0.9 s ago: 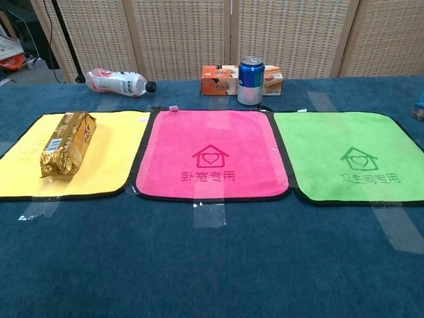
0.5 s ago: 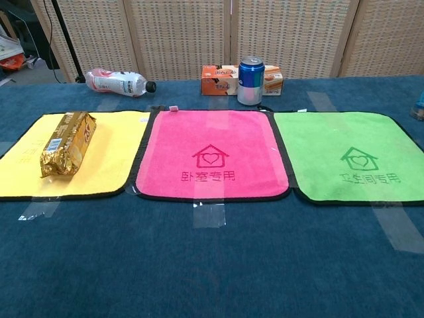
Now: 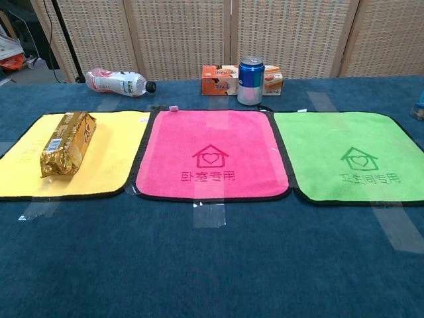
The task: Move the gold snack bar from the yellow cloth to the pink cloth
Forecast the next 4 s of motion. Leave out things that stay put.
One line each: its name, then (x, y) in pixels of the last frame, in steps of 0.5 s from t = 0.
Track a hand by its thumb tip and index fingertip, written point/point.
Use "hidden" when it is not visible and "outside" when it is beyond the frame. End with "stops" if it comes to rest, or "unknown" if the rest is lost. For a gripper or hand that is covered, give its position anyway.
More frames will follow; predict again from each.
gold snack bar: (69, 144) (69, 144) (73, 144) (91, 145) (125, 144) (160, 144) (190, 146) (196, 147) (196, 147)
five-fingered robot hand: outside (16, 120)/(40, 97) (35, 122)/(55, 100) (77, 121)/(90, 102) (119, 118)/(130, 99) (159, 114)/(167, 98) (193, 116)/(199, 99) (148, 98)/(159, 63) outside

